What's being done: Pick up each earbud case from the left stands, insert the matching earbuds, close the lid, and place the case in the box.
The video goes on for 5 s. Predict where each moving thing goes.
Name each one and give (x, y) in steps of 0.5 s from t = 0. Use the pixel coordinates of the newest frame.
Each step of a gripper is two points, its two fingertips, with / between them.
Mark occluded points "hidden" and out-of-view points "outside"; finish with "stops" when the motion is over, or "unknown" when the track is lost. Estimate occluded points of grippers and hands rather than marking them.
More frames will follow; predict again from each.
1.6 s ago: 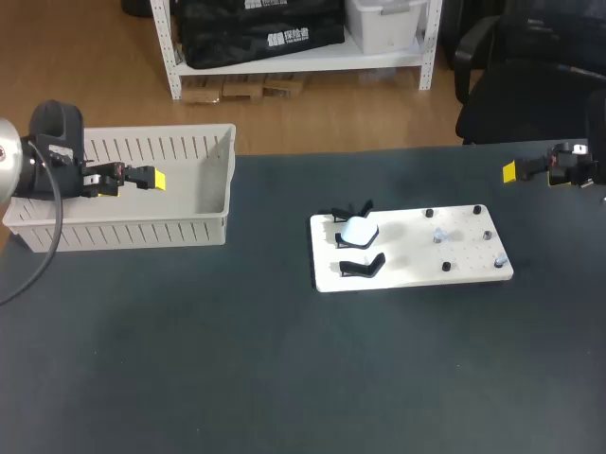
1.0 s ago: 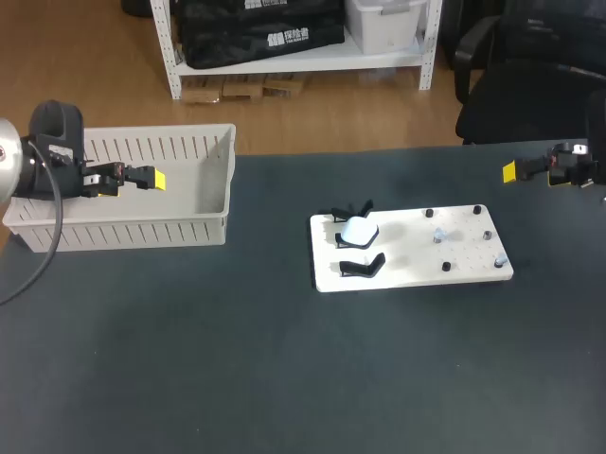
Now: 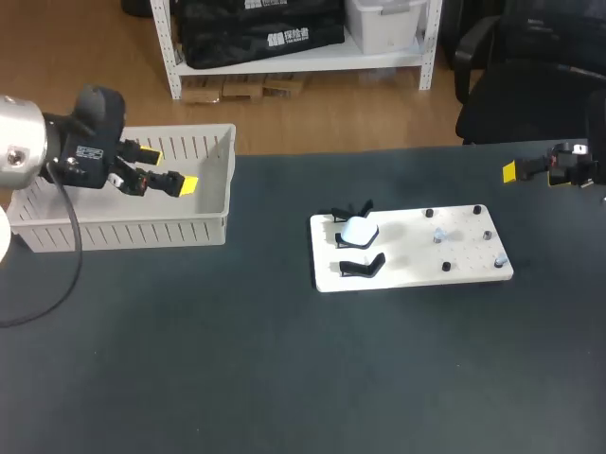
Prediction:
robot's left gripper: (158, 159)/(191, 183) (208, 161)/(223, 200) (257, 180)/(265, 221) (297, 191)/(306, 231) (319, 202)/(324, 233) (329, 219)/(332, 241) (340, 223)/(342, 244) (348, 223)/(349, 242) (351, 224)/(353, 241) (354, 226)/(356, 242) (356, 229)/(357, 239)

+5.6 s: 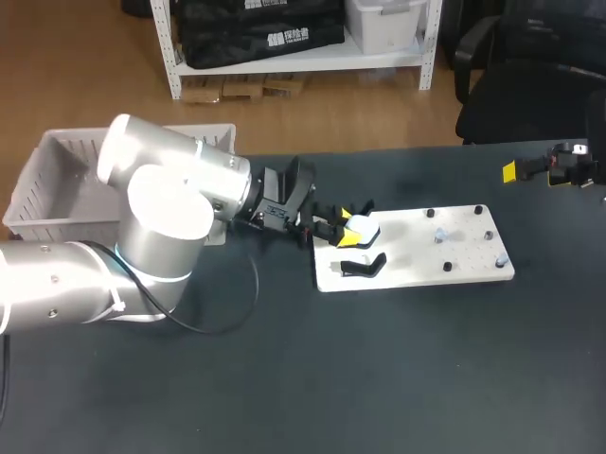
light blue earbud case: (361, 230) (356, 213) (351, 196) (349, 189) (349, 191) (347, 196) (350, 201) (357, 205) stops
robot's left gripper: (357, 227)/(358, 237) (357, 193)/(357, 203) (352, 183)/(353, 194) (348, 187)/(350, 198) (348, 187)/(350, 198) (343, 191)/(344, 203) (350, 198)/(349, 210) (359, 201)/(358, 213) stops
robot's right gripper: (508, 177)/(551, 181) (508, 177)/(551, 181) (508, 177)/(551, 181) (508, 177)/(551, 181) (508, 177)/(551, 181) (502, 183)/(544, 185) (464, 207)/(505, 203) (436, 229)/(478, 220) (406, 230)/(452, 220) (381, 222)/(427, 210) (371, 215)/(416, 204)

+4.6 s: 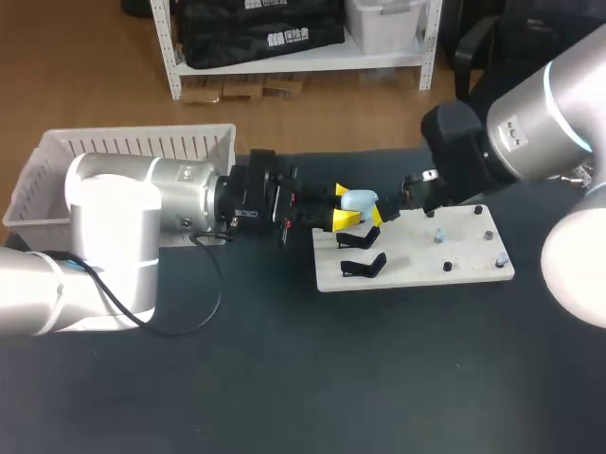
robot's right gripper: (379, 220)/(424, 209) (371, 214)/(416, 203) (370, 208)/(415, 198) (400, 192)/(446, 180) (471, 249)/(525, 234) (483, 265)/(533, 242) (492, 270)/(532, 245) (500, 265)/(518, 253) (500, 266)/(513, 257) (502, 265)/(511, 259) (499, 260)/(508, 255)

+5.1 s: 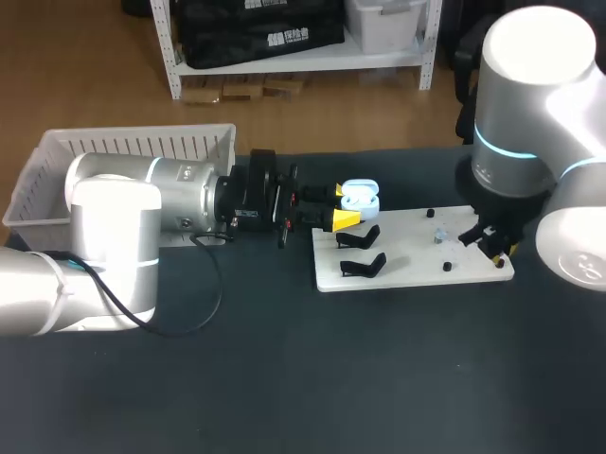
light blue earbud: (501, 253) (472, 220) (398, 197) (378, 194) (367, 191) (369, 190) (364, 191) (360, 191) (361, 191) stops
robot's right gripper: (497, 258)/(506, 252) (467, 227)/(478, 224) (394, 202)/(406, 198) (377, 200)/(388, 196) (367, 195)/(379, 195) (370, 189)/(382, 191) (369, 188)/(381, 191) (358, 191)/(370, 194) (361, 192)/(372, 195) stops

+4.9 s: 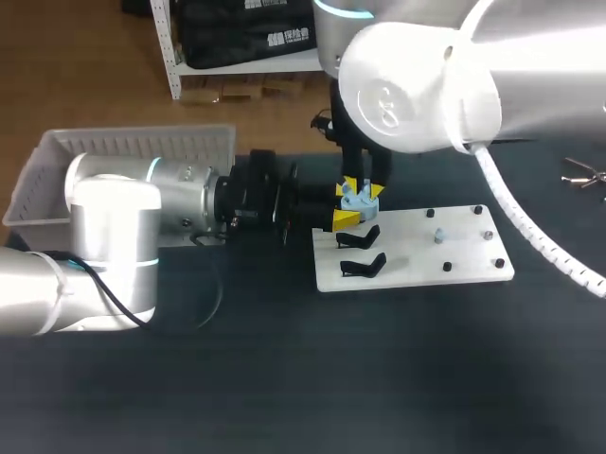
robot's right gripper: (365, 193)/(376, 196) (365, 198)/(376, 201) (352, 193)/(382, 202) (405, 183)/(437, 188) (447, 197)/(475, 201) (438, 224)/(463, 225) (436, 238)/(460, 238) (432, 236)/(455, 237) (435, 237)/(455, 238) (438, 239)/(451, 240) (439, 239)/(449, 240)

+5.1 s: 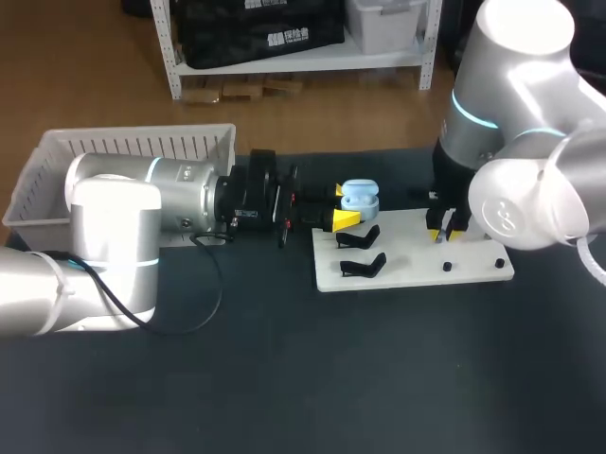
light blue earbud: (441, 234) (445, 214) (437, 189) (403, 179) (372, 179) (359, 180) (355, 185) (355, 192) (355, 196) stops
robot's right gripper: (439, 238)/(448, 238) (443, 220)/(452, 221) (437, 182)/(447, 182) (403, 176)/(414, 176) (362, 184)/(373, 183) (358, 183)/(369, 181) (350, 186)/(360, 182) (350, 192)/(359, 188) (349, 198)/(358, 194) stops

